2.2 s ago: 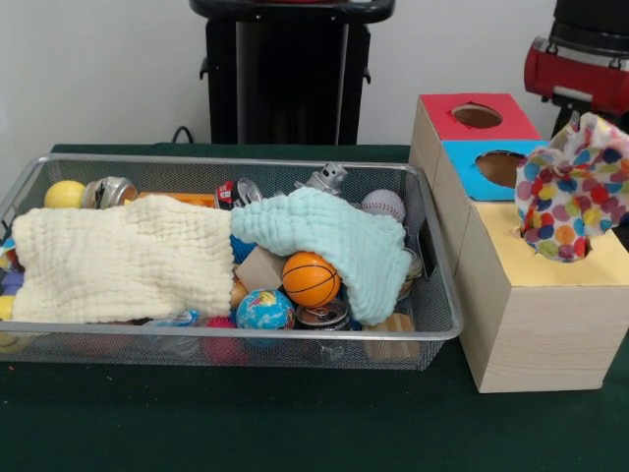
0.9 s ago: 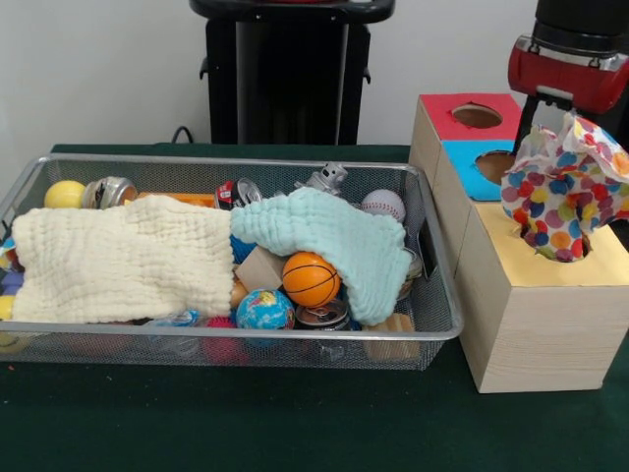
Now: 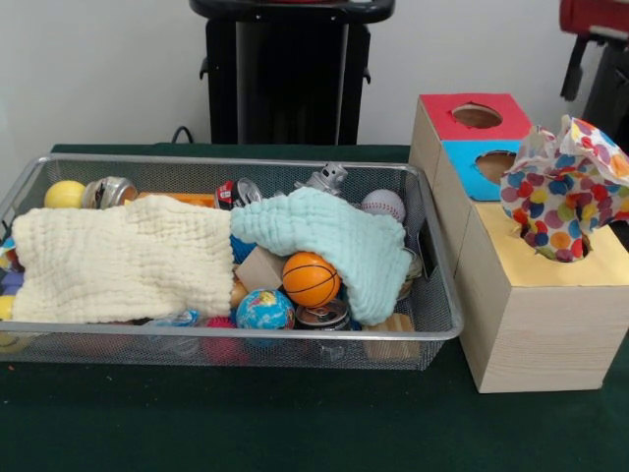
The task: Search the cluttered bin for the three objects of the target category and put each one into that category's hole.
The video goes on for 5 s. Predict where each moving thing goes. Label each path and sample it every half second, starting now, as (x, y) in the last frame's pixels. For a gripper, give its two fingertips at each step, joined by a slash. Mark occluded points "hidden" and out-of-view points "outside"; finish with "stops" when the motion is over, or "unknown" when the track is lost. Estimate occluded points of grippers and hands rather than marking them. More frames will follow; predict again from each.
gripper: (609, 108)/(569, 98) outside/(605, 39) outside/(616, 33) (627, 46)/(627, 46) (610, 58)/(610, 58) (537, 103)/(537, 103) (509, 138)/(509, 138) (537, 148)/(537, 148) (575, 132)/(575, 132) (570, 145)/(570, 145) (551, 173)/(551, 173)

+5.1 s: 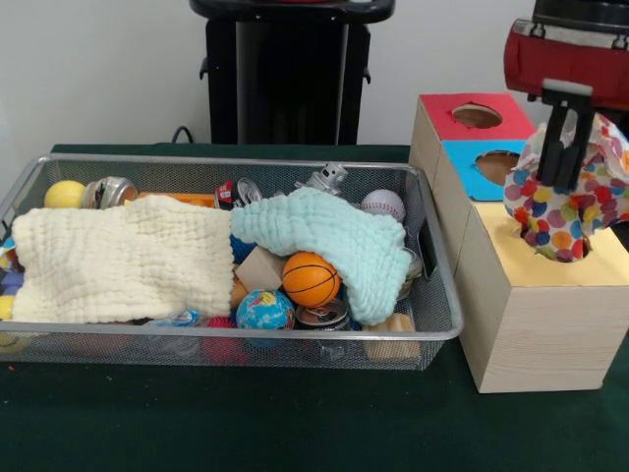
polka-dot tissue paper: (569, 189) (574, 192) (578, 203) (577, 216) (577, 224) (578, 223) (578, 216) (579, 204) stops
gripper: (546, 184)/(546, 184) (558, 215)/(558, 215) (578, 227)/(578, 227) (565, 265)/(565, 265) (560, 264)/(560, 264) (563, 263)/(563, 263) (558, 253)/(558, 253) (553, 236)/(553, 236) (540, 215)/(540, 215) (515, 237)/(515, 237) (516, 240)/(516, 240)

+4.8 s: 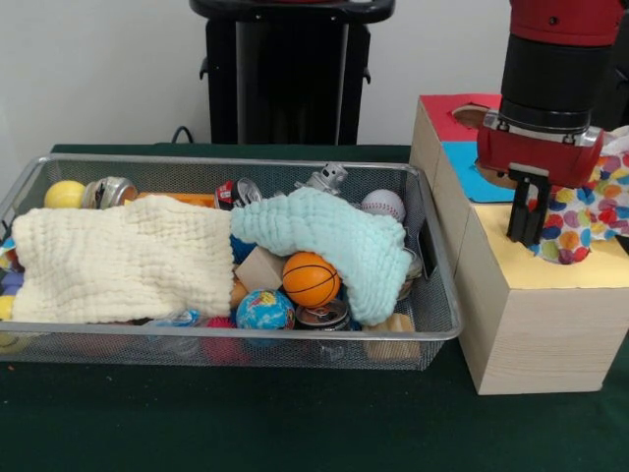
polka-dot tissue paper: (582, 204) (582, 204) (584, 204) (585, 205) (585, 206) (586, 208) (583, 213) (580, 217) (580, 214) stops
gripper: (515, 239)/(515, 239) (516, 239)/(516, 239) (520, 239)/(520, 239) (521, 240)/(521, 240) (521, 239)/(521, 239) (535, 242)/(535, 242) (522, 277)/(522, 277) (522, 310)/(522, 310) (518, 294)/(518, 294) (531, 214)/(531, 214) (536, 109)/(536, 109)

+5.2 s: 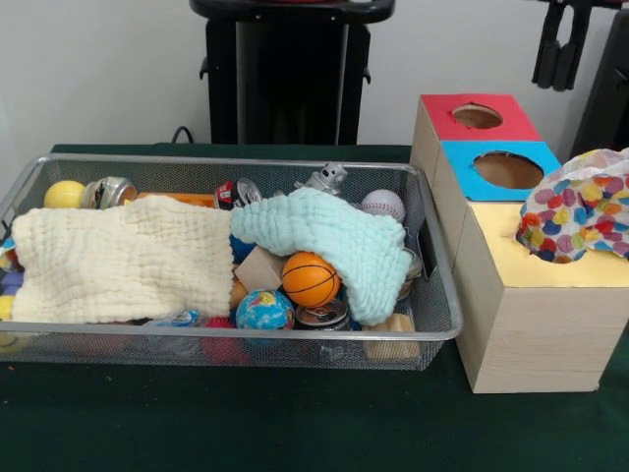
polka-dot tissue paper: (580, 210) (580, 210) (580, 210) (580, 210) (580, 210) (580, 210) (582, 210) (582, 210) (581, 211) (578, 218) (573, 233)
gripper: (541, 87)/(541, 87) (551, 74)/(551, 74) (554, 98)/(554, 98) (558, 114)/(558, 114) (551, 142)/(551, 142) (539, 188)/(539, 188) (541, 186)/(541, 186) (588, 168)/(588, 168) (619, 157)/(619, 157) (552, 195)/(552, 195) (525, 218)/(525, 218)

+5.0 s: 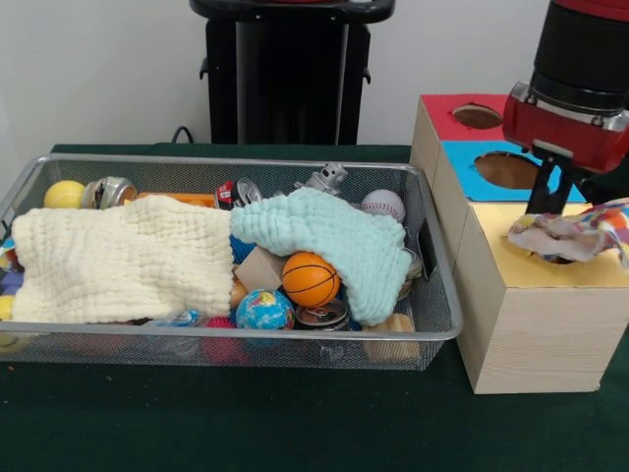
polka-dot tissue paper: (573, 234) (581, 239) (581, 247) (571, 284) (538, 285) (543, 240) (566, 222) (573, 230) stops
gripper: (531, 220)/(531, 220) (594, 212)/(594, 212) outside (585, 279)/(585, 279) (520, 281)/(520, 281) (523, 236)/(523, 236) (567, 188)/(567, 188) (573, 186)/(573, 186) (572, 187)/(572, 187) (572, 186)/(572, 186) (565, 177)/(565, 177)

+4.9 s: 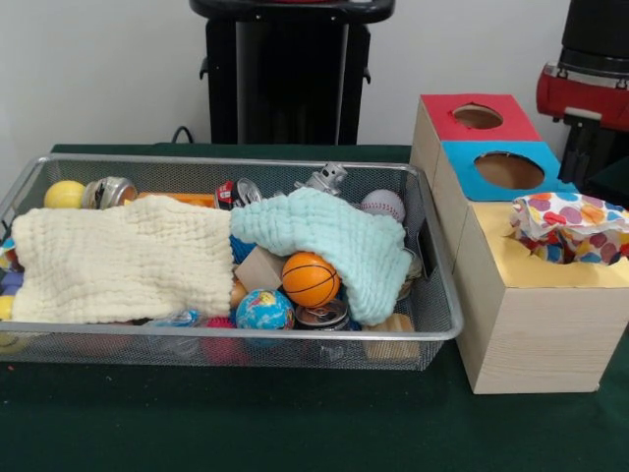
gripper: (566, 181)/(566, 181) (571, 132)/(571, 132) (565, 92)/(565, 92) (539, 123)/(539, 123) (542, 158)/(542, 158) (578, 165)/(578, 165) (596, 176)/(596, 176) (593, 192)/(593, 192) (582, 193)/(582, 193) (568, 187)/(568, 187) (564, 194)/(564, 194)

